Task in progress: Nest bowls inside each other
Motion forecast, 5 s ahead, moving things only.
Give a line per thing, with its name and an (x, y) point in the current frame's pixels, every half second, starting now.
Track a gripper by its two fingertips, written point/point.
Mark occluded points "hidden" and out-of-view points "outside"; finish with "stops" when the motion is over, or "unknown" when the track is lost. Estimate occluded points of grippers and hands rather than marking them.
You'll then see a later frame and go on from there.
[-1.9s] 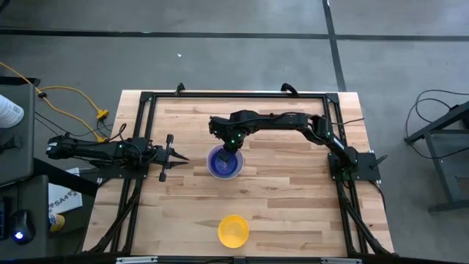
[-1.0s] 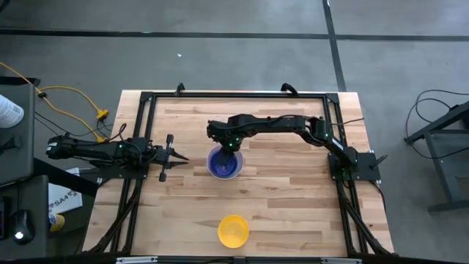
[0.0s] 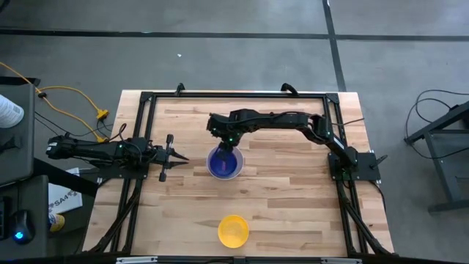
robot's right gripper: (223, 151)/(226, 147) (224, 152)/(226, 148) (225, 160)/(227, 156) (224, 176)/(226, 171) (224, 182)/(225, 177) (227, 191)/(229, 186) (232, 204)/(235, 199) (236, 215)/(239, 210) (239, 220)/(242, 215) (239, 221)/(242, 216) (239, 224)/(242, 219)

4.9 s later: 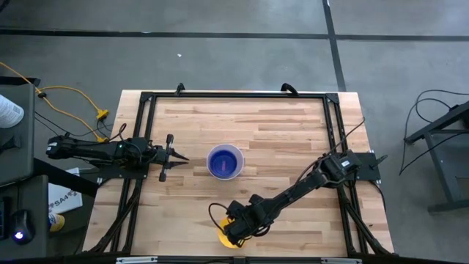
yellow bowl: (233, 231) (233, 231) (233, 231) (233, 231) (233, 231) (233, 231) (233, 231) (232, 231) (229, 227) (225, 215) (220, 194)
robot's right gripper: (240, 224)/(242, 219) (241, 220)/(244, 215) (240, 220)/(243, 215) (240, 219)/(242, 214) (239, 219)/(242, 214) (240, 218)/(241, 216) (240, 217)/(240, 217) (238, 217)/(238, 217) (235, 213)/(235, 213) (233, 200)/(233, 200) (226, 178)/(226, 178)

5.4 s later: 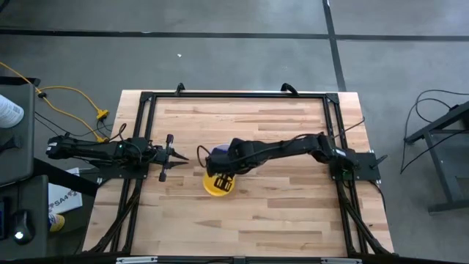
yellow bowl: (219, 180) (220, 162) stops
robot's right gripper: (225, 166)/(225, 166) (226, 149)/(226, 149) (229, 151)/(229, 150) (228, 147)/(228, 147) (229, 148)/(229, 148) (226, 151)/(226, 151) (229, 152)/(229, 152) (228, 151)/(228, 150) (226, 152)/(227, 151) (223, 153)/(225, 150) (222, 150)/(224, 146)

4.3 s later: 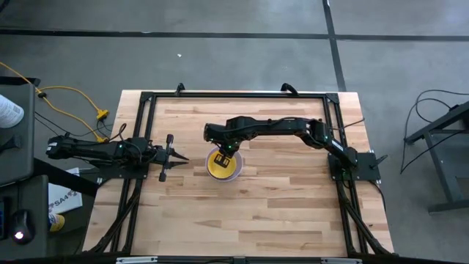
robot's right gripper: (225, 153)/(227, 150) (222, 153)/(224, 149) (222, 145)/(224, 140) (217, 141)/(219, 136) (220, 145)/(222, 140) (230, 160)/(230, 155) (245, 165)/(245, 160) (263, 173)/(263, 167) (276, 176)/(274, 170) (285, 173)/(284, 168) (292, 174)/(290, 169)

